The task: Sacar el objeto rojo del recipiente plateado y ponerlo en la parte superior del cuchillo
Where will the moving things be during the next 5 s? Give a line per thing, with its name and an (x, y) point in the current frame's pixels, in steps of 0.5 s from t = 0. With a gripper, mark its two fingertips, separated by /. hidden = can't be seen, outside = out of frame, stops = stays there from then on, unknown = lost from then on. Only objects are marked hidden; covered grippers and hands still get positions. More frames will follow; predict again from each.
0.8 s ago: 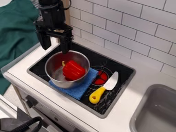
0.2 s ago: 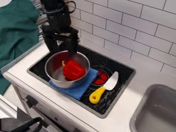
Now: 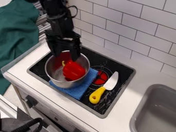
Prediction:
red bell pepper: (73, 71) (73, 71) (73, 71) (73, 71) (73, 71) (73, 71) (73, 71) (74, 69) (77, 55) (103, 48) (110, 64)
black robot gripper: (57, 56)/(75, 60) (56, 71)/(78, 70) (59, 78)/(82, 73) (67, 72)/(88, 65) (70, 70)/(90, 62) (66, 73)/(87, 66) (62, 76)/(83, 70) (64, 76)/(84, 71) (68, 60)/(87, 58) (95, 50)/(110, 56) (103, 64)/(117, 73)

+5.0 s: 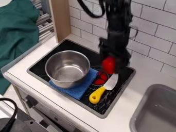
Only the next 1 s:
red bell pepper: (110, 64) (114, 65) (118, 66)
black robot gripper: (103, 64)/(117, 73) (106, 66)/(122, 74) (109, 68)/(126, 74)

